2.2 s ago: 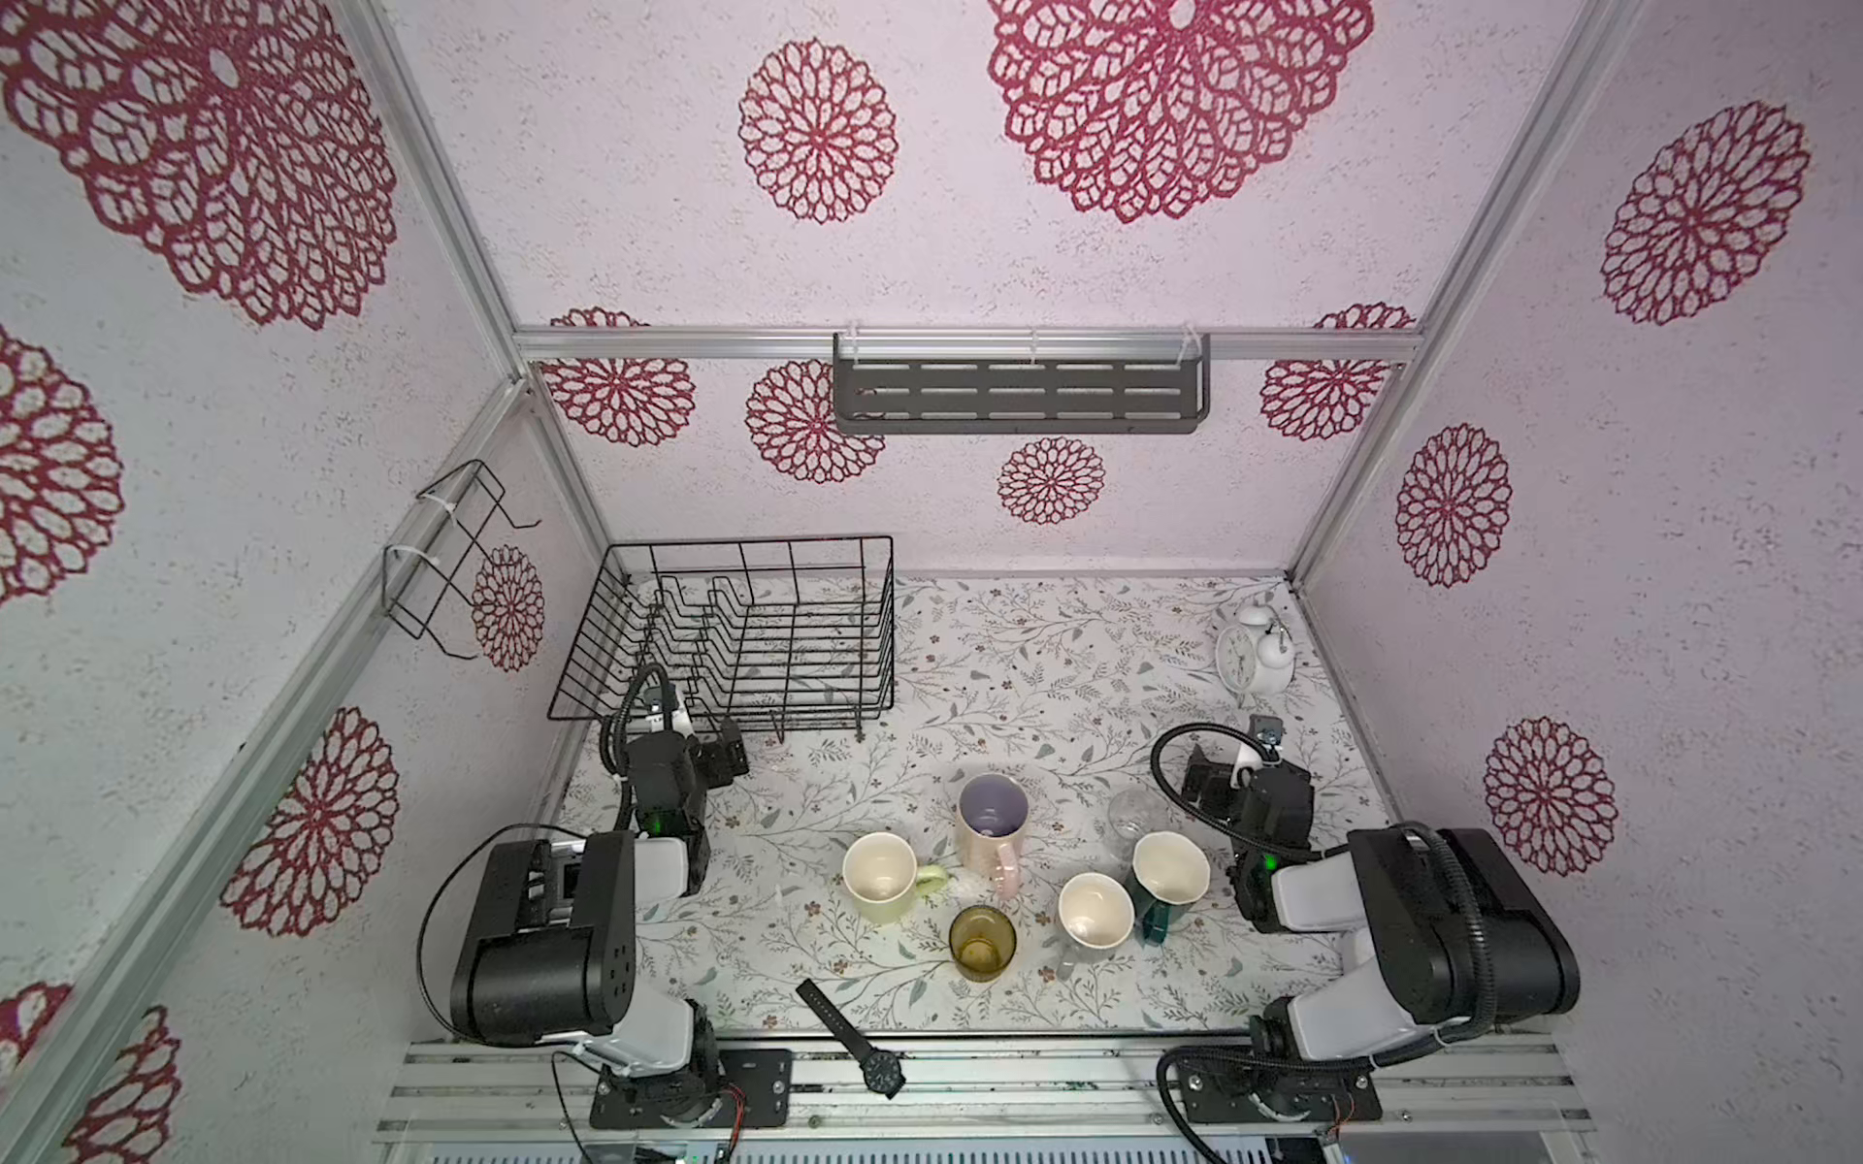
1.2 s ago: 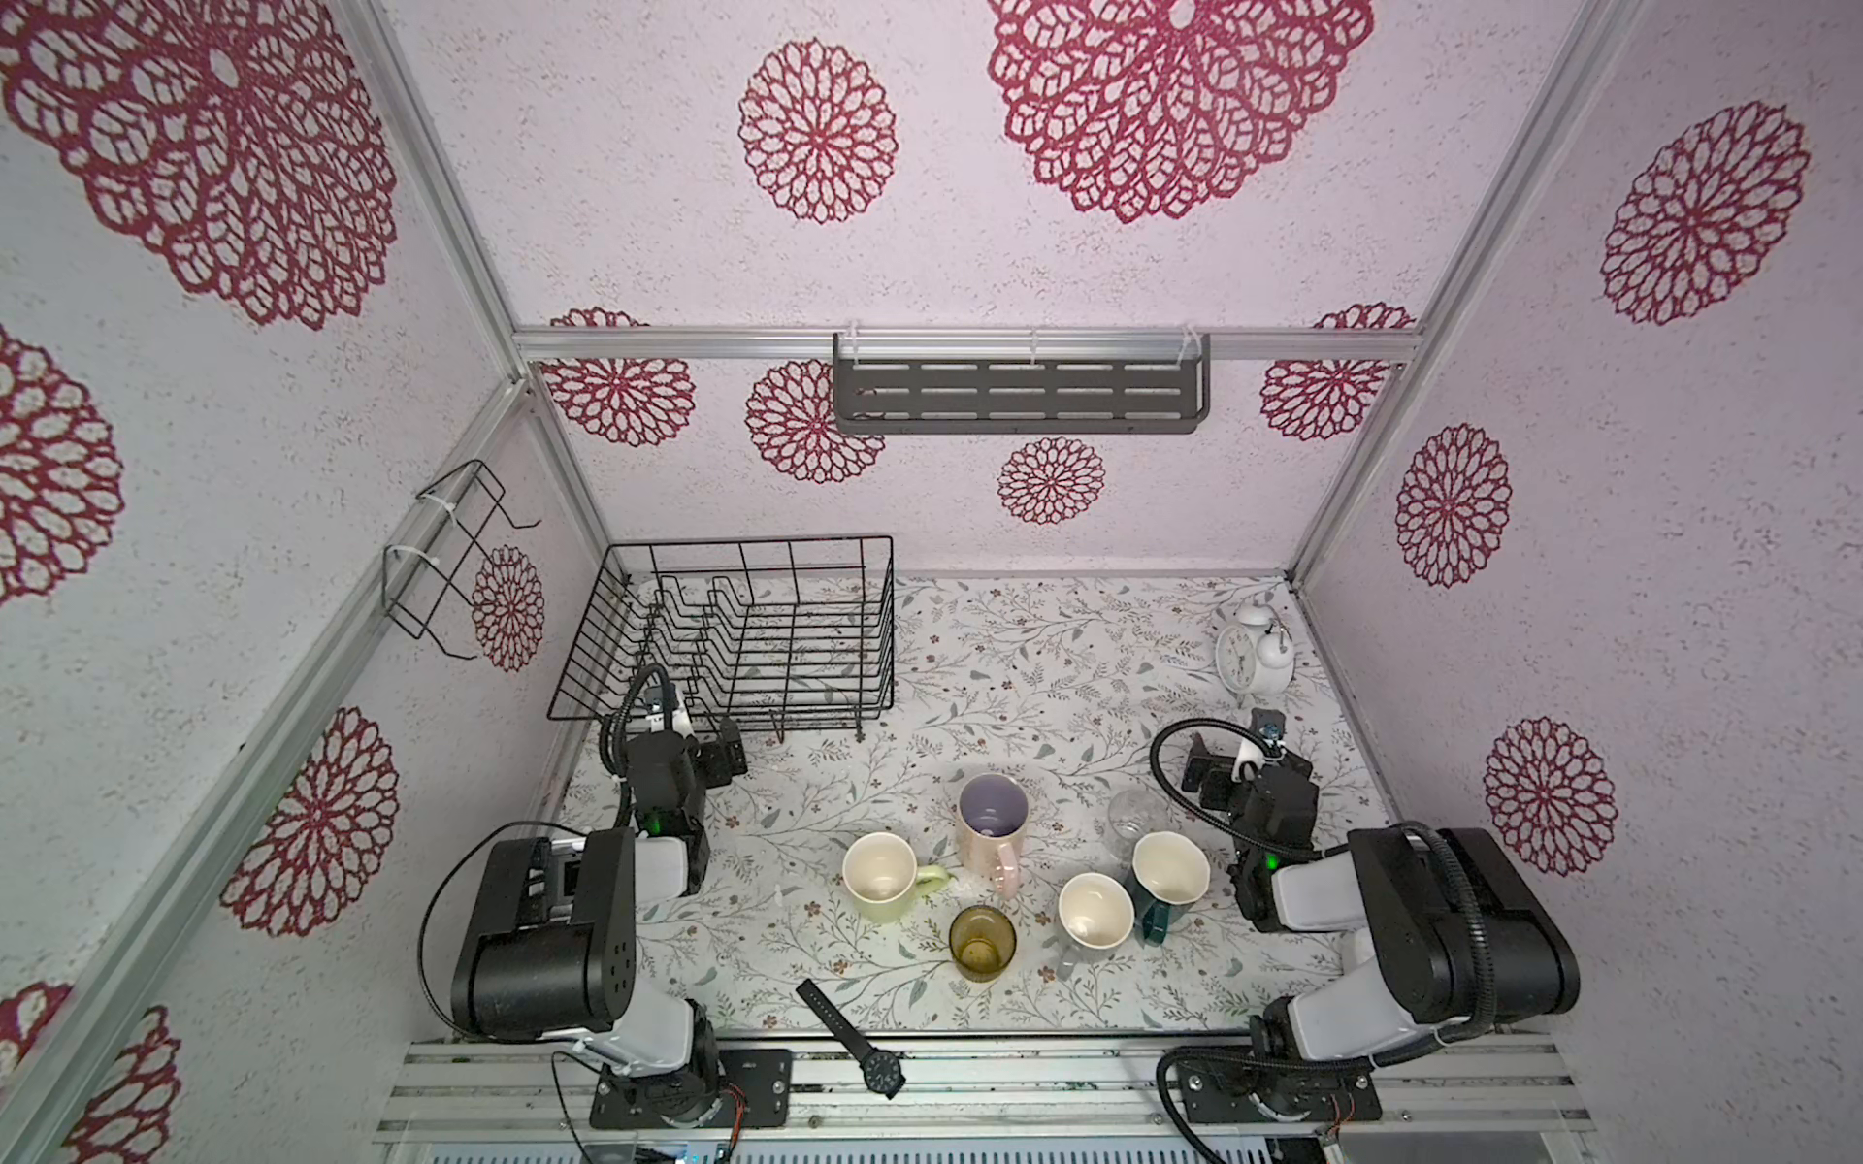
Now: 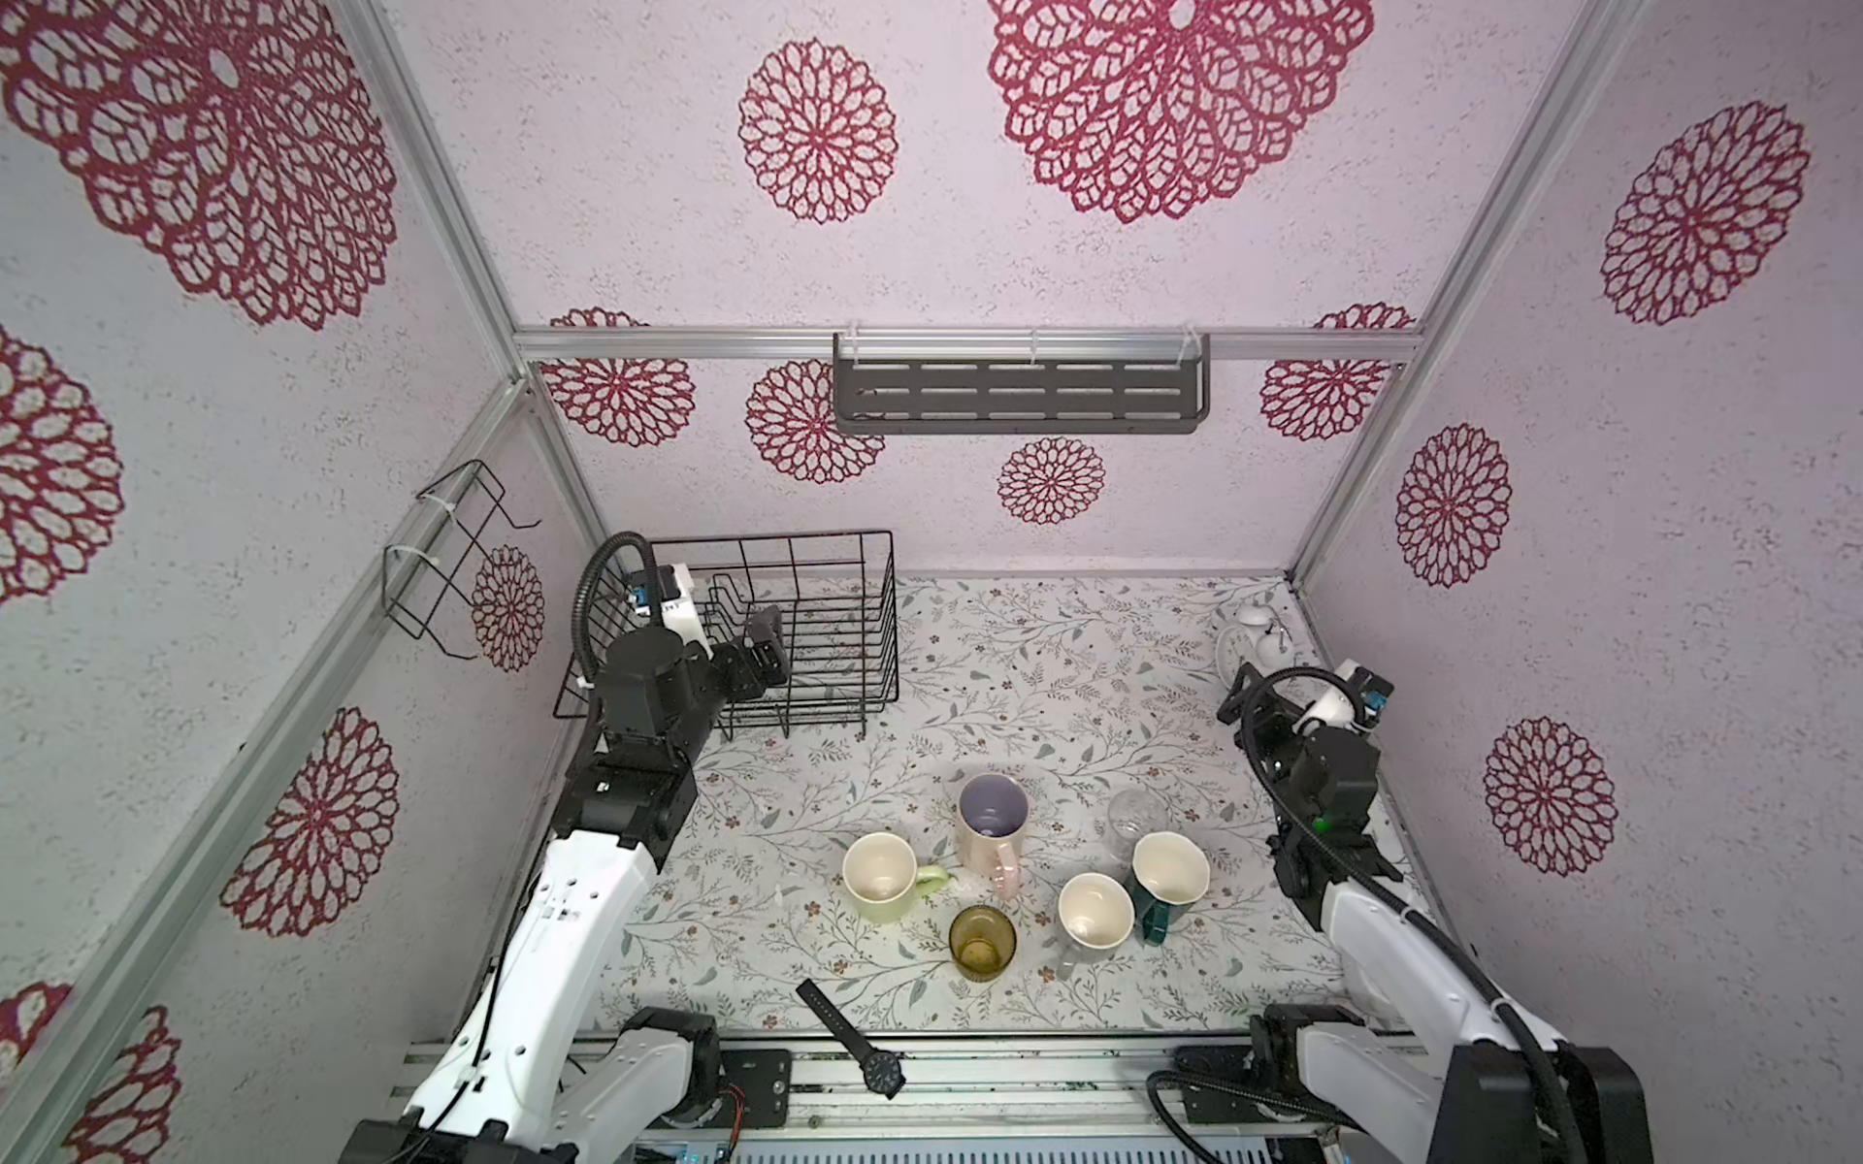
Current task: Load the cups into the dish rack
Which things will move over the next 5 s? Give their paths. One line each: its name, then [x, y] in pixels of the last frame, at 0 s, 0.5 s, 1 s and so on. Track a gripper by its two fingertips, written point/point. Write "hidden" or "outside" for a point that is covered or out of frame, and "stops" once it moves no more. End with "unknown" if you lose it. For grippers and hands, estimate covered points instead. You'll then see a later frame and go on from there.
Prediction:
black wire dish rack: [736, 629] [736, 629] [736, 629] [736, 629] [742, 636] [780, 645] [870, 644] [938, 645] [962, 651] stops
robot's left gripper: [700, 628]/[777, 612] [698, 694]/[772, 664] [659, 722]/[736, 686] [663, 730]/[740, 697] [663, 717]/[739, 686] [657, 708]/[734, 677] [667, 714]/[742, 681] [694, 711]/[765, 680] [743, 715]/[807, 691] [757, 766]/[824, 740] [756, 779]/[830, 757]
robot's right gripper: [1242, 668]/[1305, 704] [1019, 659]/[1064, 665] [896, 681]/[927, 689] [882, 674]/[899, 680] [899, 667]/[902, 668] [932, 690]/[936, 691] [1026, 682]/[1030, 683] [1105, 699]/[1109, 701] [1121, 712]/[1138, 717] [1143, 703]/[1171, 713] [1152, 784]/[1183, 791]

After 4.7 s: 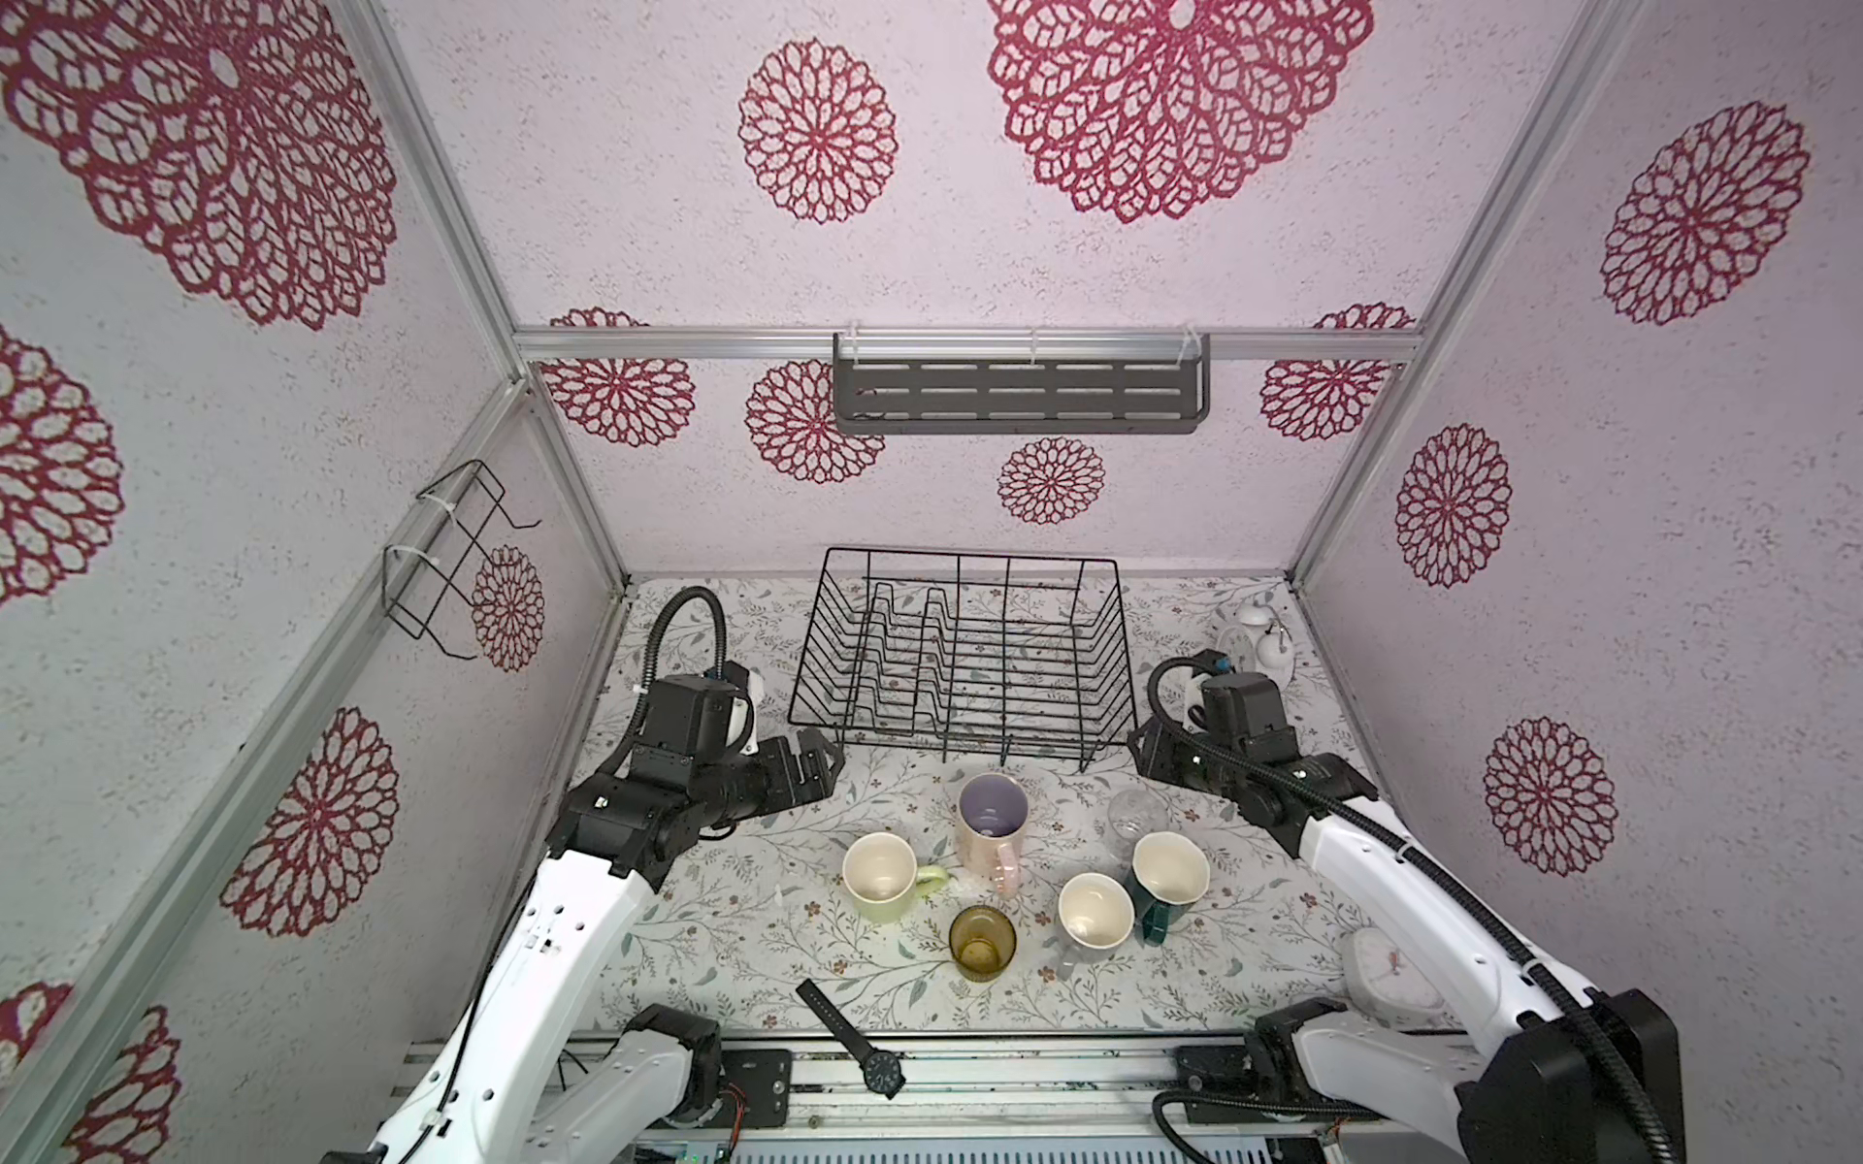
clear glass cup: [1132, 815] [1132, 815] [1127, 813] [1124, 812] [1146, 797] [1193, 741] [1142, 658] [1071, 666] [1046, 690] [1034, 694] [1028, 695]
robot's left gripper: [771, 780]/[842, 758] [755, 774]/[829, 750] [762, 771]/[834, 746] [780, 754]/[848, 726] [791, 736]/[856, 704] [857, 694]/[921, 670] [929, 655]/[976, 635] [1003, 680]/[1025, 662] stops
robot's right gripper: [1131, 739]/[1160, 747] [1148, 803]/[1180, 810] [1139, 807]/[1169, 812] [1153, 809]/[1161, 810] [1192, 802]/[1197, 803] [1272, 732]/[1277, 735] [1167, 658]/[1171, 659] [1098, 656]/[1100, 654] [1068, 666]/[1069, 664] stops

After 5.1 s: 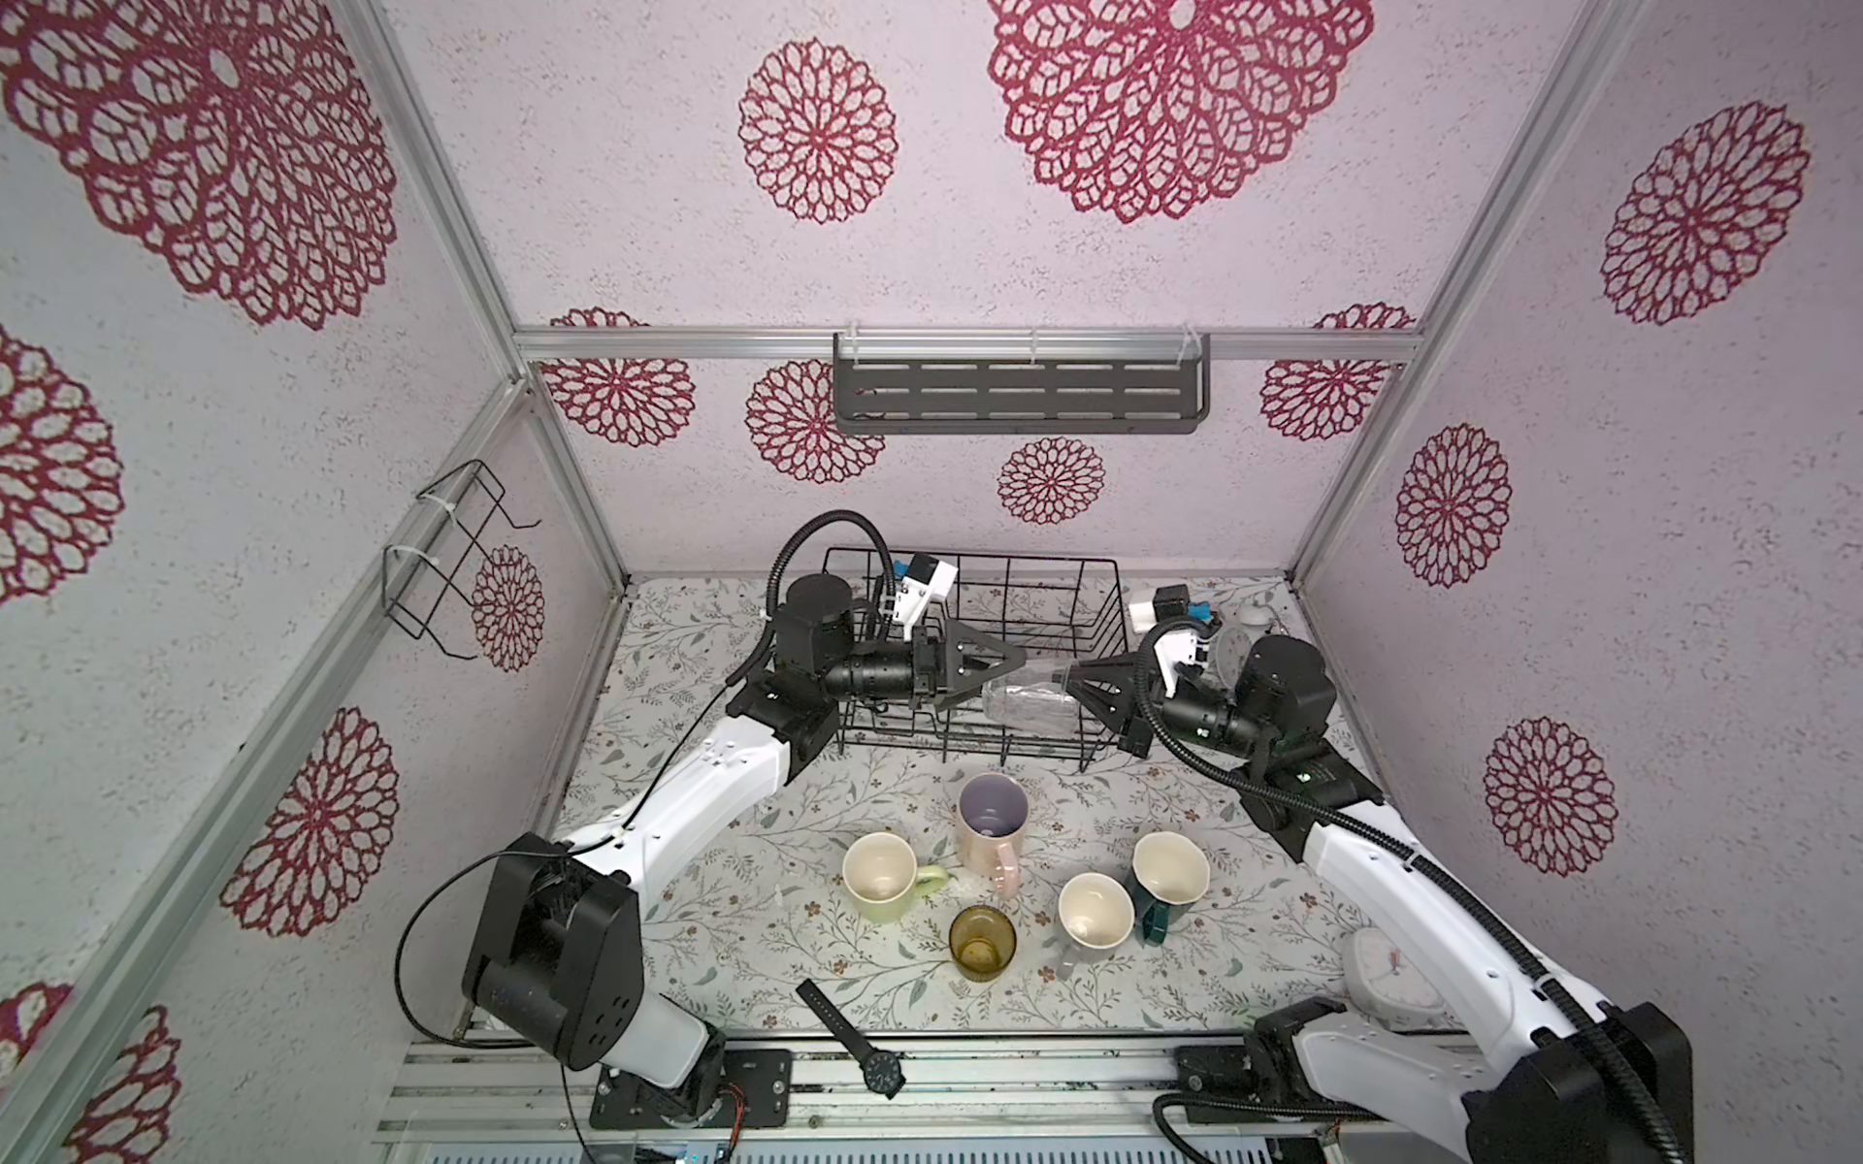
clear glass cup: [1028, 695] [1019, 690] [1001, 681] [1005, 677] [1009, 674] [1005, 668] [998, 661] [990, 655] [975, 663] [979, 684] [981, 700]
robot's left gripper: [1006, 677]/[1023, 660] [1017, 671]/[1019, 654] [1020, 679]/[1026, 666] [1020, 678]/[1027, 666] [1021, 675]/[1026, 664] [1027, 669]/[1028, 657] [1018, 649]/[1036, 639] [972, 653]/[1012, 644] [948, 664]/[995, 659] [957, 682]/[1005, 683] [954, 709]/[1003, 714]
robot's right gripper: [1053, 676]/[1055, 673] [1039, 661]/[1040, 657] [1016, 655]/[1016, 651] [1011, 652]/[1012, 649] [1027, 644]/[1028, 641] [1032, 645]/[1033, 640] [1078, 651]/[1108, 625] [1157, 675]/[1206, 675] [1163, 707]/[1212, 708] [1160, 722]/[1207, 723] [1160, 728]/[1207, 729]

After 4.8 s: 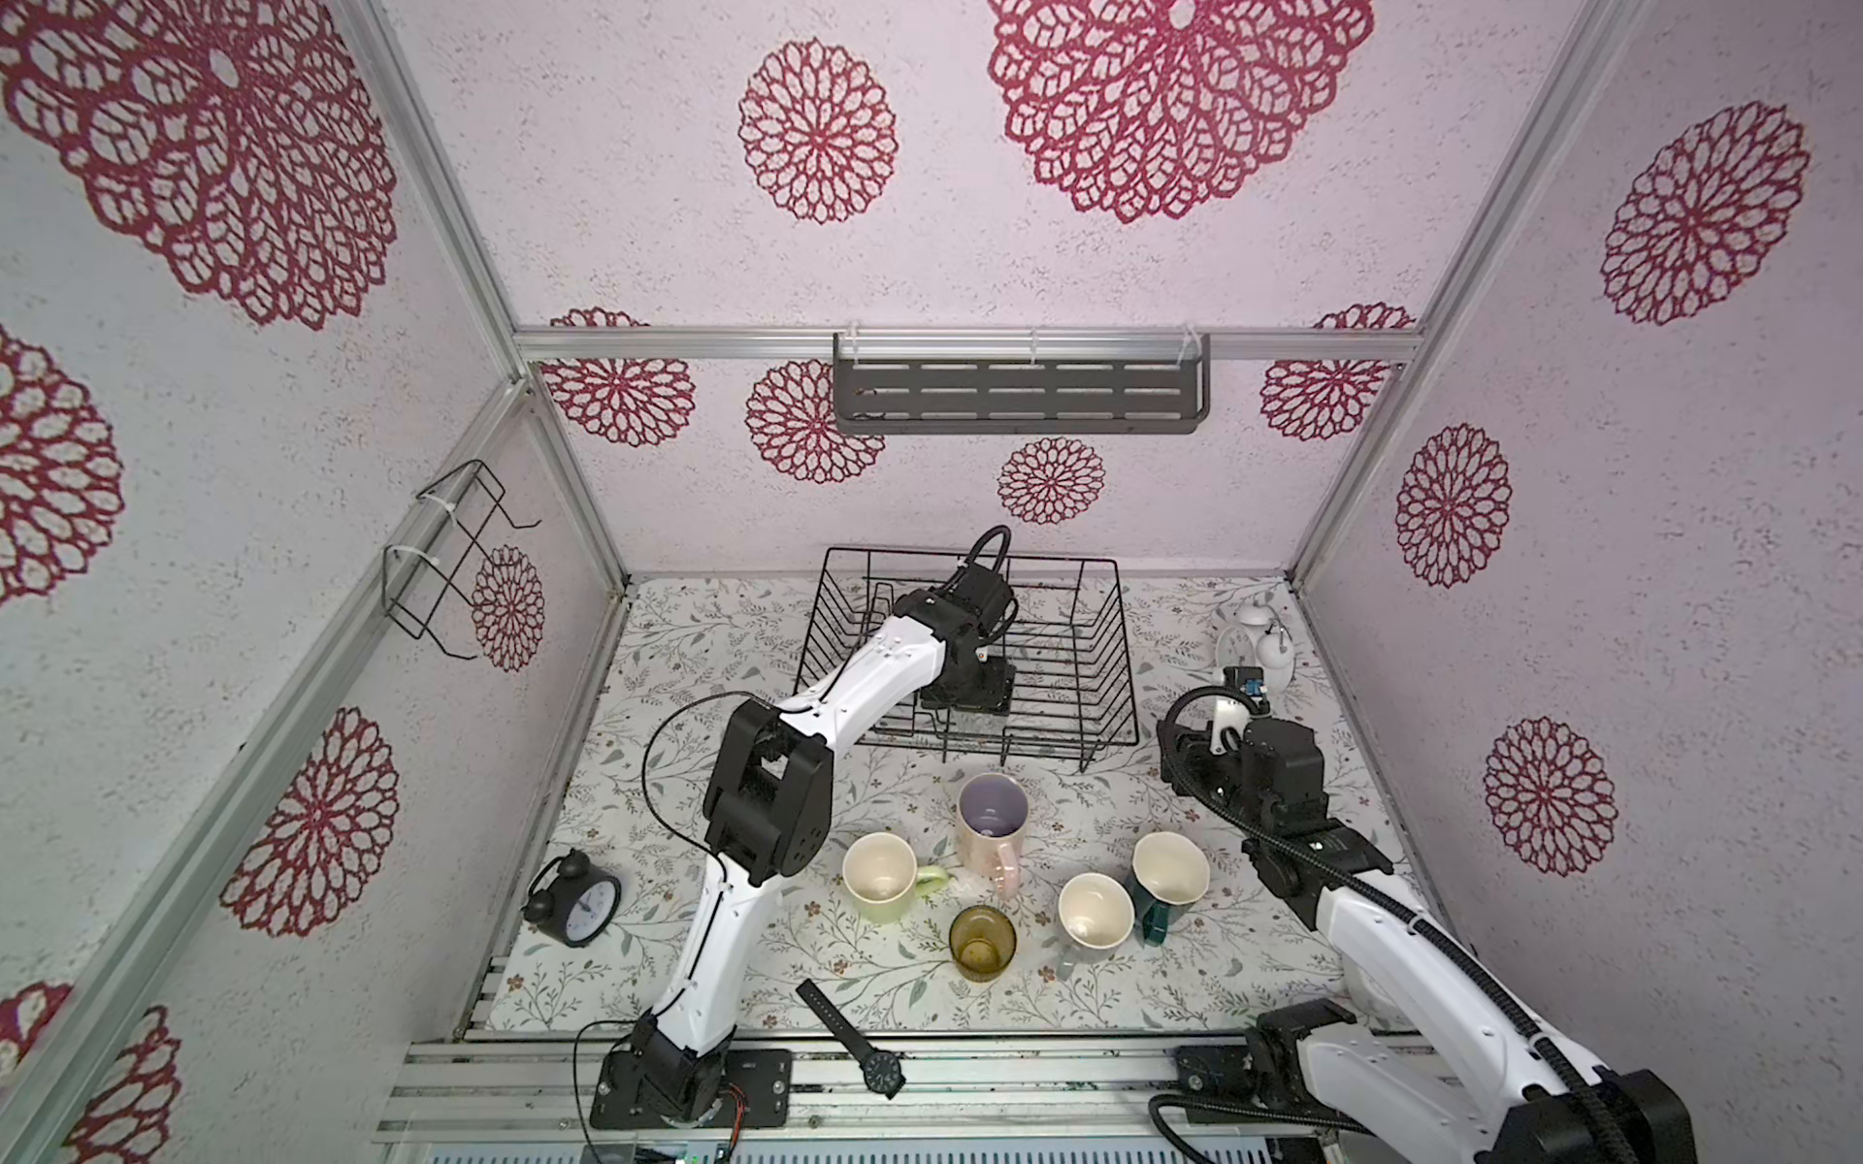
robot's left gripper: [956, 703]/[1004, 708] [951, 708]/[1001, 715] [945, 715]/[1002, 725] [950, 712]/[998, 721] [960, 691]/[1005, 698] [958, 700]/[1006, 707] [942, 700]/[1007, 710] [954, 709]/[1000, 717] [958, 696]/[1000, 702] [954, 688]/[997, 693] [930, 644]/[986, 652]
robot's right gripper: [1160, 726]/[1207, 727] [1160, 730]/[1208, 732] [1155, 730]/[1202, 732] [1155, 722]/[1202, 724] [1155, 723]/[1202, 725] [1156, 724]/[1203, 725] [1156, 725]/[1203, 727] [1154, 727]/[1201, 728] [1155, 727]/[1202, 728] [1153, 728]/[1200, 729] [1117, 701]/[1162, 700]

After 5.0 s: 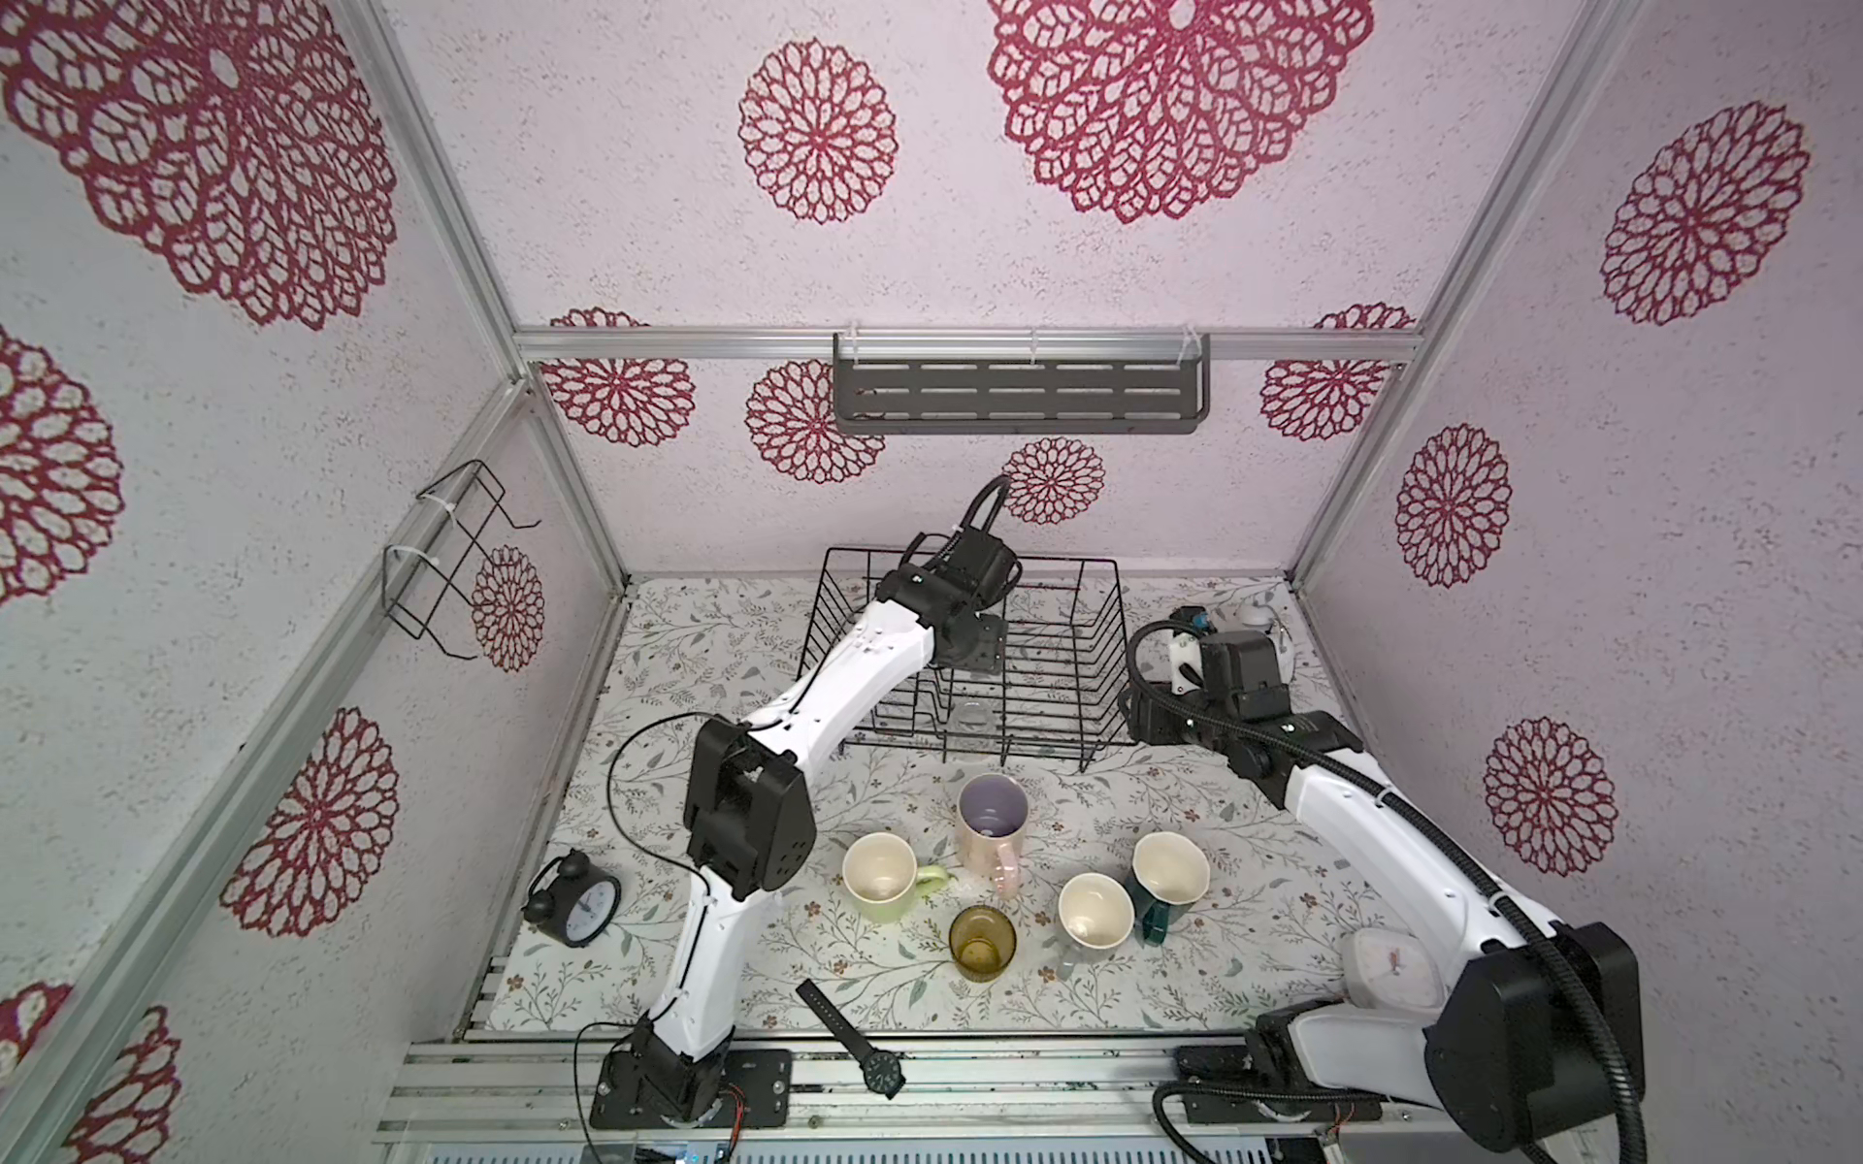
robot's left gripper: [930, 644]/[986, 652] [802, 646]/[875, 646] [701, 707]/[780, 688] [707, 708]/[785, 689] [705, 706]/[782, 686] [706, 707]/[782, 687] [707, 708]/[784, 688] [703, 708]/[781, 685] [700, 728]/[778, 702] [704, 719]/[780, 690] [709, 719]/[783, 688]
robot's right gripper: [1117, 701]/[1162, 700] [1017, 690]/[1070, 687] [947, 715]/[1004, 710] [960, 721]/[1008, 716] [959, 704]/[1002, 699] [959, 691]/[1000, 686] [955, 694]/[1005, 688] [966, 667]/[1020, 661] [1005, 749]/[1056, 734] [982, 852]/[1029, 830] [985, 876]/[1022, 861]

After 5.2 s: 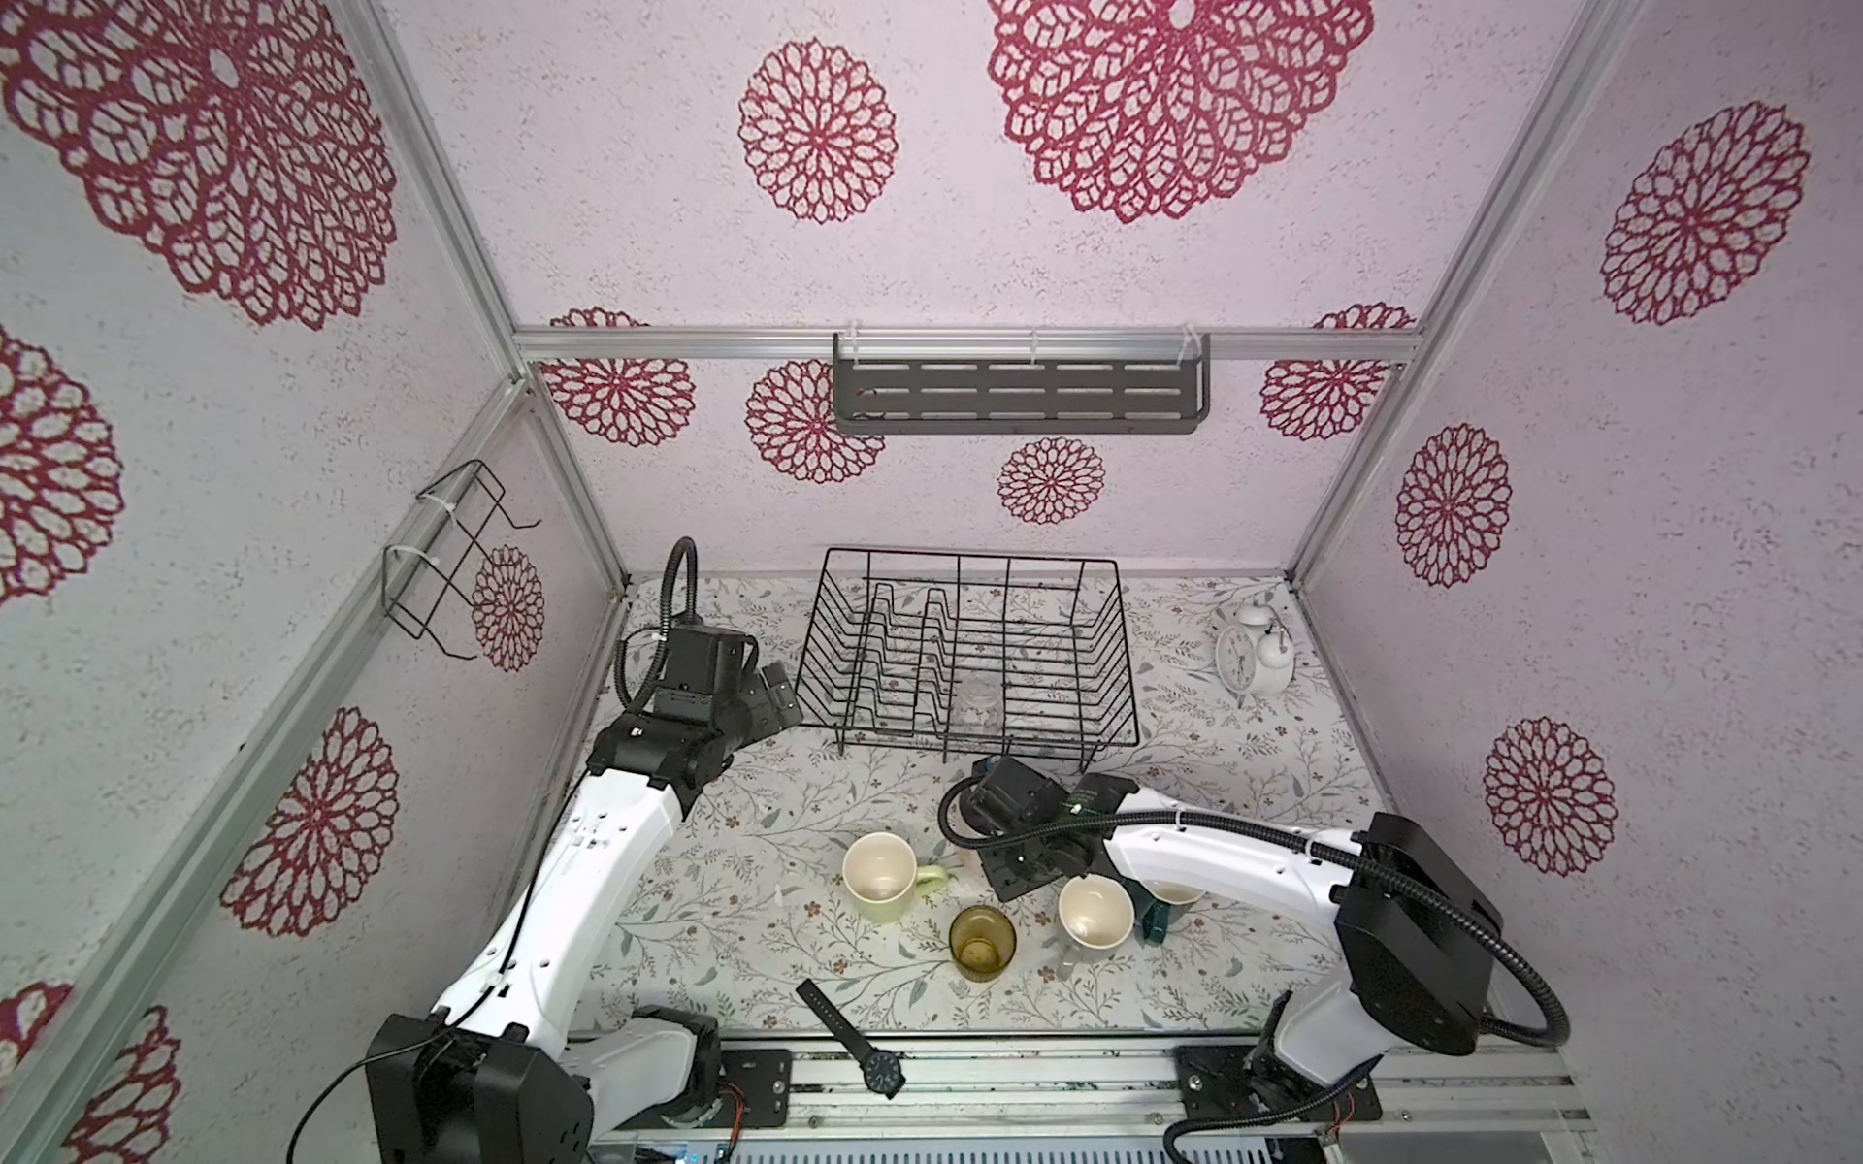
tall pink iridescent mug: [990, 826] [984, 826] [978, 800] [1048, 672] [1054, 570] [1037, 570] [1027, 570] [1011, 568] [985, 580] [960, 597] [955, 602]
robot's left gripper: [708, 721]/[783, 690] [708, 723]/[783, 691] [737, 708]/[808, 676] [821, 622]/[865, 606] [902, 581]/[918, 562] [966, 584]/[979, 560] [969, 594]/[993, 567] [974, 593]/[993, 563] [960, 596]/[976, 564] [939, 620]/[953, 588] [937, 631]/[952, 596]
robot's right gripper: [990, 876]/[1017, 863] [1000, 868]/[1014, 861] [997, 841]/[1010, 833] [1051, 720]/[1063, 717] [1051, 613]/[1051, 618] [1031, 612]/[1030, 618] [1024, 612]/[1022, 618] [1002, 616]/[1000, 621] [973, 630]/[971, 637] [955, 652]/[955, 658] [951, 661]/[952, 667]

